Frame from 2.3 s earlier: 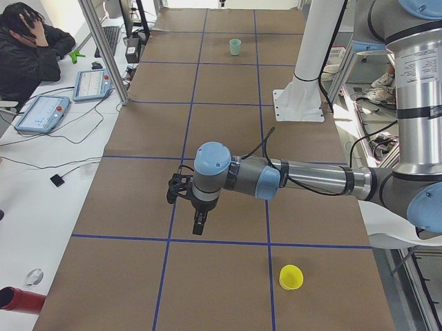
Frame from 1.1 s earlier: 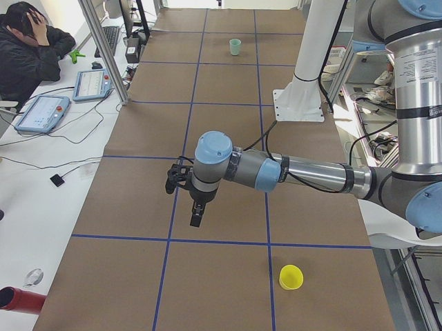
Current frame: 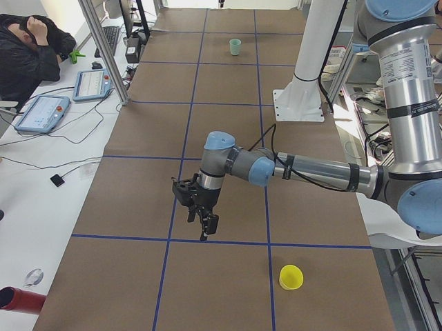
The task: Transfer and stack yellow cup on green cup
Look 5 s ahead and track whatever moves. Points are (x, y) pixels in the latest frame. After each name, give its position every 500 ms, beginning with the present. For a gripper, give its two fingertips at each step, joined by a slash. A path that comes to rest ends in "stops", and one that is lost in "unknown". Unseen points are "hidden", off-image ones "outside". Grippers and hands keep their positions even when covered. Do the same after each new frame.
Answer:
robot's left gripper: (202, 240)/(191, 222) (211, 247)/(194, 232) (222, 247)/(201, 236) (245, 244)/(221, 240) (268, 241)/(244, 244) (281, 247)/(259, 255) (288, 260)/(268, 271) (295, 268)/(275, 281) (300, 273)/(281, 288) (302, 273)/(284, 288) (304, 275)/(288, 288)
robot's right gripper: (221, 10)/(219, 6) (219, 13)/(216, 8) (214, 22)/(210, 17) (216, 28)/(211, 23) (217, 30)/(212, 26) (219, 34)/(213, 30) stops

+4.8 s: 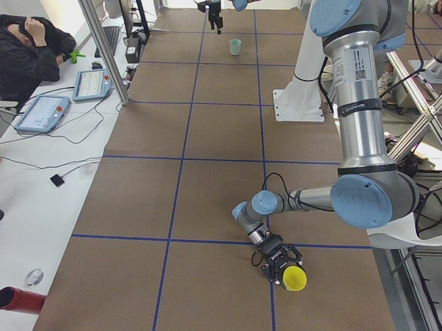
yellow cup: (294, 279) (300, 283) (282, 279) (248, 270) (213, 245) (176, 200) (181, 167) (187, 134) (193, 102) (201, 90) (209, 79)
robot's left gripper: (304, 273)/(286, 288) (307, 280)/(293, 291) (320, 282)/(304, 293) (284, 284)/(264, 287) (219, 256)/(204, 249) (180, 210)/(174, 199) (166, 169)/(164, 158) (179, 132)/(181, 122) (195, 103)/(201, 95) (211, 89)/(217, 81) (215, 84)/(223, 78)
robot's right gripper: (219, 37)/(213, 33) (219, 37)/(213, 32) (219, 37)/(213, 32) (219, 36)/(213, 32) (216, 32)/(210, 28) (212, 25)/(208, 20) (212, 24)/(208, 19) (213, 23)/(210, 20) (212, 27)/(211, 24) (205, 41)/(205, 39) (202, 52)/(201, 49)

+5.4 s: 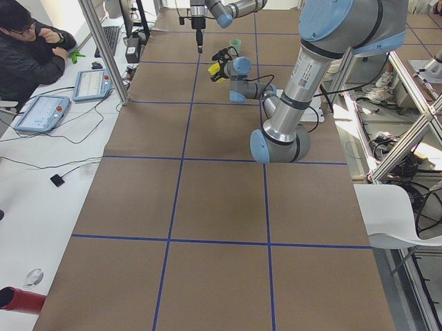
robot's right gripper: (200, 56)/(200, 54) (204, 60)/(203, 59) (207, 64)/(206, 63) (208, 67)/(208, 65) stops

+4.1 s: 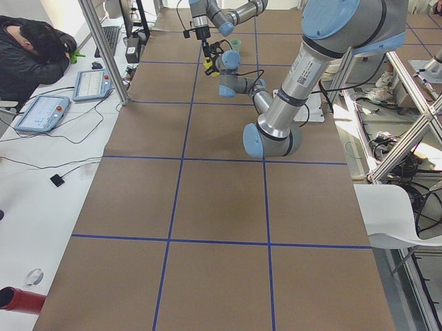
yellow cup: (211, 68) (211, 68) (211, 68) (209, 67) (205, 65) (201, 57) (197, 45) (196, 34) (212, 29) (226, 26) (228, 30)
robot's left gripper: (208, 71)/(218, 65) (208, 71)/(218, 65) (208, 71)/(218, 64) (206, 72)/(218, 63) (205, 72)/(218, 63) (204, 72)/(216, 62) (187, 84)/(199, 74) (166, 104)/(177, 94) (152, 121)/(164, 111) (151, 124)/(163, 114) (150, 125)/(162, 115)
robot's right gripper: (209, 66)/(209, 66) (209, 66)/(209, 66) (209, 66)/(209, 66) (209, 66)/(210, 66) (207, 65)/(207, 65) (195, 55)/(195, 55) (188, 43)/(188, 43) (195, 32)/(195, 32) (214, 23)/(214, 22) (226, 27)/(225, 27) (227, 31)/(227, 31)

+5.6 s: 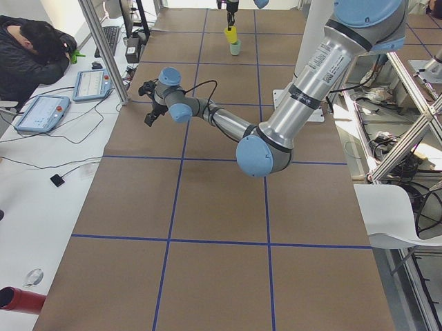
yellow cup: (231, 34) (231, 36) (231, 37) (233, 40) (236, 44) stops
robot's left gripper: (150, 125)/(162, 115) (150, 125)/(162, 115) (150, 126)/(162, 116) (150, 126)/(162, 116) (147, 126)/(160, 116) (128, 143)/(142, 131) (110, 178)/(126, 163) (122, 219)/(136, 199) (148, 250)/(161, 229) (164, 245)/(176, 223) (181, 226)/(191, 203)
robot's right gripper: (228, 33)/(228, 33) (229, 34)/(229, 34) (229, 35)/(229, 35) (228, 37)/(227, 34) (229, 37)/(227, 31) (225, 32)/(223, 26) (217, 21)/(217, 16) (213, 11)/(215, 7) (213, 10)/(215, 5) (215, 11)/(216, 6) (217, 10)/(217, 6)

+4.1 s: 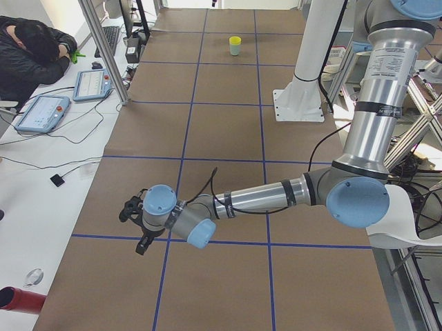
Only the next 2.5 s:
robot's left gripper: (153, 253)/(166, 232) (167, 239)/(179, 217) (186, 227)/(196, 205) (202, 244)/(211, 219) stops

